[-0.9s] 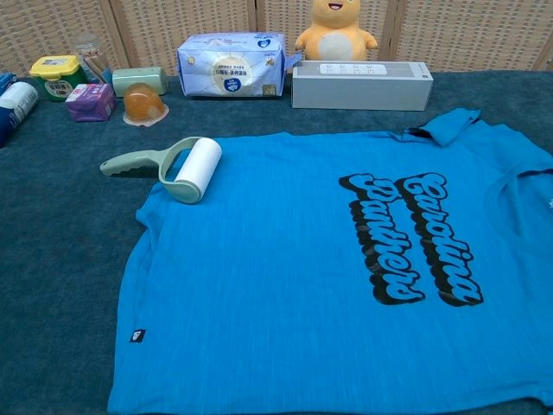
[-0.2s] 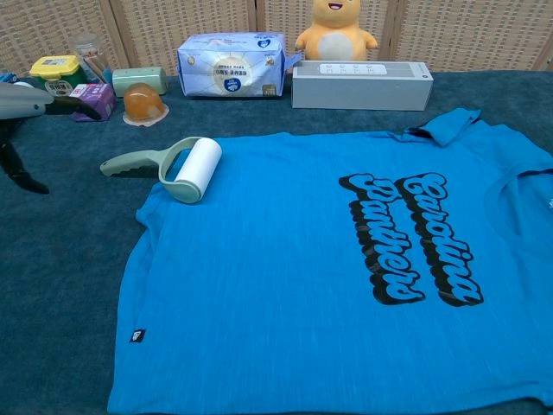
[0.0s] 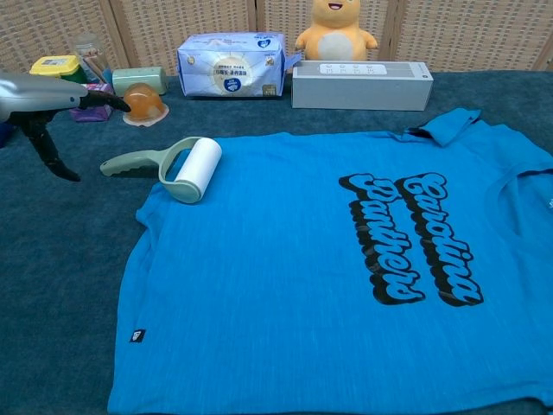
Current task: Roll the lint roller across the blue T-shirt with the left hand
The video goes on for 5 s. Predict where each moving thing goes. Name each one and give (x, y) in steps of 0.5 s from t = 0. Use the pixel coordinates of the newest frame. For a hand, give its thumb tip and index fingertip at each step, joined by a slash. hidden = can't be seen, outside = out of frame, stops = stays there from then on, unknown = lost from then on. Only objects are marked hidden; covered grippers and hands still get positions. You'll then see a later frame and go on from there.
green lint roller: (174, 167) (174, 167) (165, 171) (164, 166) (166, 164) (168, 161) (172, 139) (172, 142) (184, 153) (205, 162) (226, 163)
left robot hand: (79, 179)/(130, 111) (126, 203)/(177, 140) (138, 197)/(167, 149) (150, 186)/(162, 145) (156, 168)/(164, 144) (157, 163)/(165, 141) (159, 141)/(169, 121) (160, 143)/(170, 123) (170, 153)/(181, 134) (191, 160)/(203, 141) (210, 161)/(222, 142)

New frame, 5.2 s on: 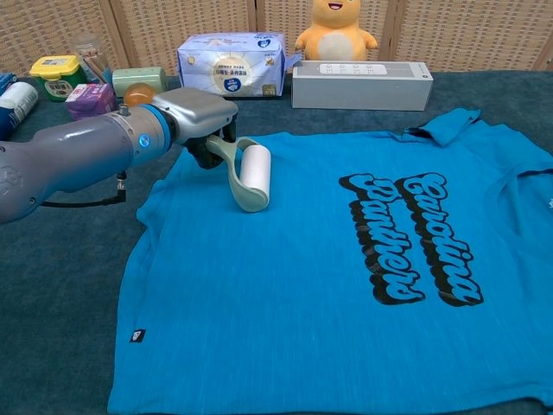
green lint roller: (233, 163) (255, 163) (276, 164) (301, 163) (325, 165) (322, 168) (285, 165) (240, 163) (181, 160) (174, 150) (162, 178)
left robot hand: (218, 162)/(229, 143) (239, 161)/(250, 143) (260, 163)/(270, 144) (284, 161)/(293, 143) (307, 163)/(315, 144) (302, 168)/(310, 149) (266, 166)/(275, 147) (220, 164)/(230, 145) (164, 161)/(174, 142) (161, 150)/(171, 131) (126, 170)/(174, 99)

